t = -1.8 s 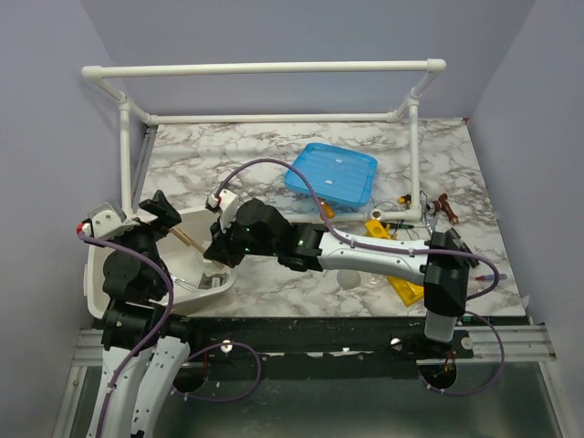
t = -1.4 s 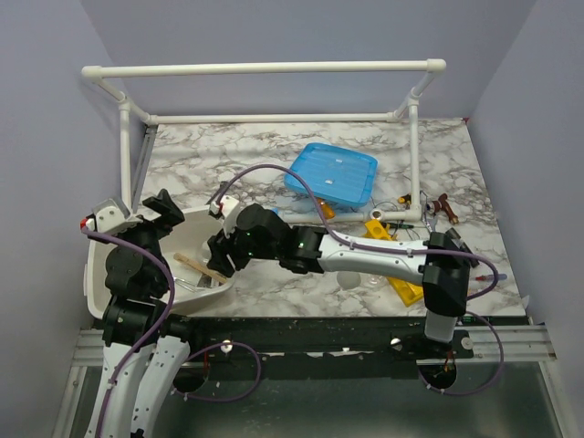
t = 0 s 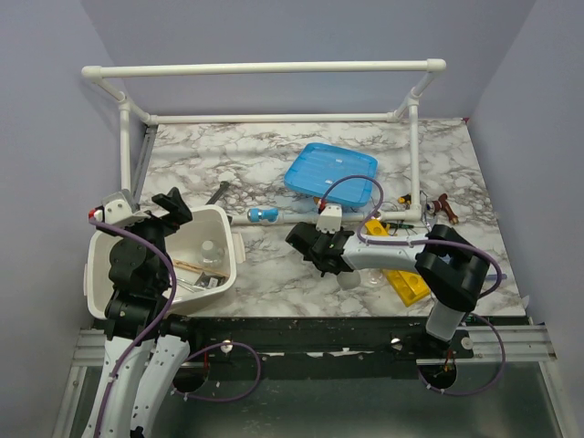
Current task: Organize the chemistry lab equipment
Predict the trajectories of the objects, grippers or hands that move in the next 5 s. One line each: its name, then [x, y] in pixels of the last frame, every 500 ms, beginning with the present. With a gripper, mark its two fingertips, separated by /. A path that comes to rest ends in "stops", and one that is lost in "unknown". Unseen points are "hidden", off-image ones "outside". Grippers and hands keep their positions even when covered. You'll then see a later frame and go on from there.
wooden test tube clamp: [198, 269] [198, 269] hidden hidden hidden hidden hidden [221, 270] stops
white plastic bin: [162, 261] [162, 261] [162, 261] [162, 262] [165, 262] [173, 261] [182, 260] stops
metal crucible tongs: [173, 278] [173, 278] hidden hidden hidden hidden hidden [193, 276] stops
clear glass flask with cap: [212, 254] [212, 254] hidden hidden hidden hidden hidden [234, 253] [234, 253] [234, 253] hidden
thin clear pipette: hidden hidden hidden hidden hidden hidden [307, 232] [294, 206] [247, 215] [198, 226] [203, 255]
robot's left gripper: [138, 202]/[174, 187] [143, 202]/[177, 188] [182, 232]/[212, 223] [218, 252]/[244, 247] [235, 259]/[250, 258] [243, 265]/[258, 265] [255, 263]/[269, 264] [230, 235]/[263, 237] [142, 211]/[180, 198] [86, 193]/[128, 171] [99, 197]/[140, 176]
robot's right gripper: [313, 250]/[328, 251] [315, 251]/[319, 251] [315, 252]/[319, 253] [317, 257]/[320, 257] [315, 257]/[318, 257] [309, 257]/[311, 257] [310, 246]/[312, 245] [296, 223]/[298, 223] [248, 219]/[250, 218] [208, 244]/[210, 242] [213, 268]/[214, 266]

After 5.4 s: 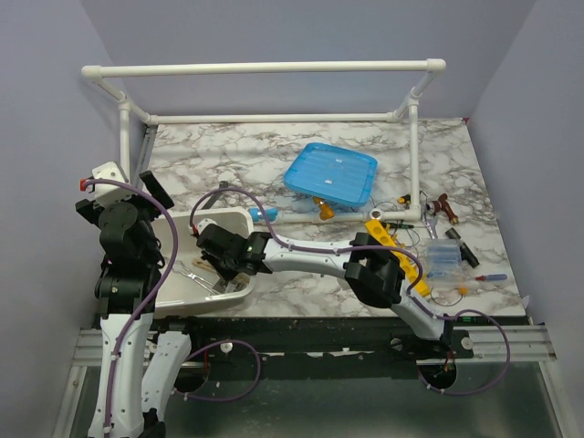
clear glass funnel: hidden hidden [374, 276] [374, 276] [374, 276] [368, 274] [360, 271] [284, 260] [230, 258] hidden hidden
robot's left gripper: [110, 197]/[150, 180] [111, 197]/[151, 179] [110, 201]/[150, 183] [110, 200]/[150, 182] [116, 197]/[156, 181] [118, 196]/[158, 180] [120, 195]/[160, 180] [123, 194]/[163, 180] [112, 197]/[151, 180] [108, 199]/[146, 181] [106, 199]/[145, 181]
robot's right gripper: [221, 274]/[222, 272] [217, 276]/[224, 269] [200, 274]/[216, 259] [260, 234]/[285, 223] [353, 246]/[380, 249] [362, 261]/[375, 261] [361, 261]/[362, 261] [266, 256]/[266, 255] [231, 255]/[232, 254] [223, 273]/[224, 272] [223, 275]/[224, 275]

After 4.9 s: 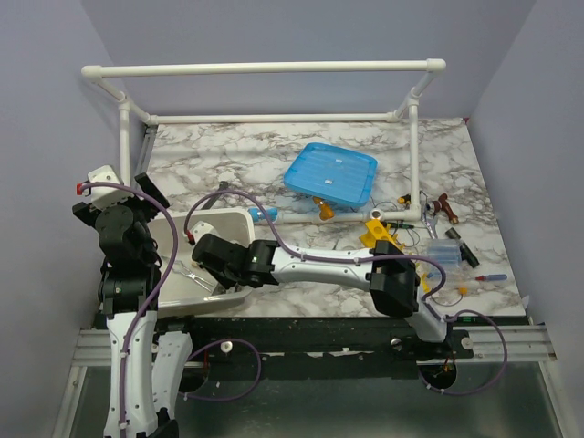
metal tweezers: [329, 259] [329, 259] [329, 259] [329, 259] [329, 259] [329, 259] [329, 259] [327, 267] [322, 272] [293, 270] [261, 269]
robot's right gripper: [221, 274]/[222, 273] [218, 278]/[225, 270] [208, 273]/[222, 258] [279, 220]/[301, 213] [321, 241]/[339, 242] [324, 245]/[336, 246] [329, 249]/[338, 250] [330, 250]/[331, 250] [319, 259]/[320, 259] [295, 224]/[297, 224] [233, 218]/[235, 217]

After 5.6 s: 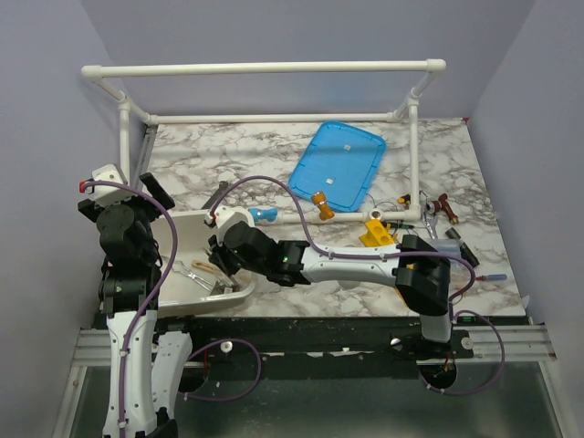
metal tweezers: [224, 268] [232, 276] [241, 274] stops
yellow test tube rack: [394, 263] [394, 263] [394, 263] [394, 263] [394, 263] [394, 263] [386, 263] [379, 261] stops
robot's left gripper: [115, 196]/[153, 179] [115, 196]/[154, 179] [115, 196]/[154, 179] [116, 196]/[155, 179] [117, 195]/[156, 179] [118, 195]/[157, 179] [120, 194]/[158, 179] [120, 194]/[158, 179] [120, 194]/[158, 179] [133, 191]/[172, 179] [149, 189]/[188, 180]
robot's right gripper: [211, 258]/[212, 257] [209, 263]/[217, 255] [210, 246]/[224, 234] [321, 206]/[346, 203] [379, 214]/[407, 219] [368, 229]/[394, 228] [369, 233]/[383, 232] [365, 227]/[378, 229] [376, 204]/[404, 212] [450, 217]/[474, 241] [432, 236]/[455, 259]

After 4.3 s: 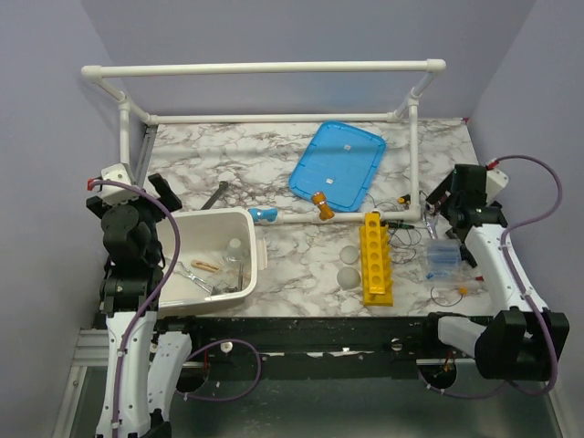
clear bag of blue-capped tubes: [443, 261] [443, 261] [437, 260] [435, 251] [437, 227] [379, 191] [254, 217] [214, 236] [219, 256] [223, 264] [218, 264]
robot's left gripper: [125, 194]/[163, 179] [146, 189]/[185, 180] [152, 188]/[191, 181] [152, 188]/[191, 181] [152, 188]/[191, 181] [152, 188]/[191, 181] [143, 192]/[182, 182] stops
robot's right gripper: [438, 200]/[465, 221] [438, 234]/[461, 257] [429, 240]/[448, 258] [436, 236]/[440, 241] [449, 207]/[453, 212] [377, 169]/[383, 172] [245, 199]/[250, 199] [199, 217]/[205, 215] [208, 246]/[213, 244] [208, 253]/[215, 250] [204, 258]/[219, 249]

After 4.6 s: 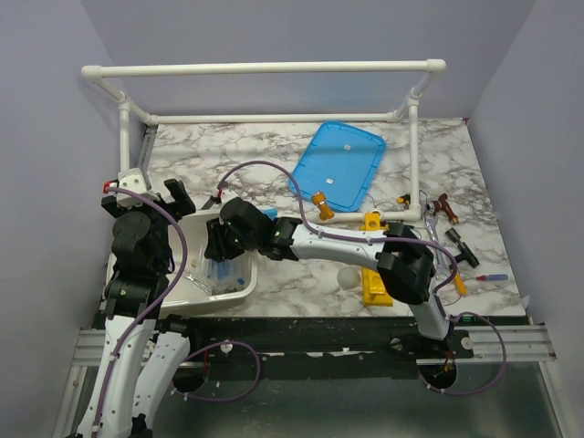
clear bag of blue-capped tubes: [224, 266] [216, 264] [212, 262] [213, 261] [213, 261] [213, 261] [213, 261] [213, 261] [213, 261] [213, 261] hidden
clear glass test tube: hidden hidden hidden [424, 255] [424, 255] [423, 254] [423, 253] [421, 240] [419, 218] [400, 204] [372, 206]
robot's left gripper: [140, 192]/[179, 181] [140, 191]/[179, 181] [141, 191]/[180, 181] [141, 191]/[180, 181] [143, 191]/[182, 181] [146, 190]/[185, 181] [147, 190]/[186, 181] [157, 188]/[196, 182] [185, 184]/[223, 187] [242, 191]/[270, 199] [305, 217]/[327, 226]
robot's right gripper: [207, 254]/[217, 249] [201, 259]/[219, 247] [226, 233]/[252, 219] [364, 186]/[391, 196] [425, 233]/[442, 253] [418, 250]/[431, 265] [419, 254]/[424, 259] [426, 232]/[430, 236] [421, 217]/[425, 221] [402, 198]/[405, 202] [369, 201]/[372, 205]

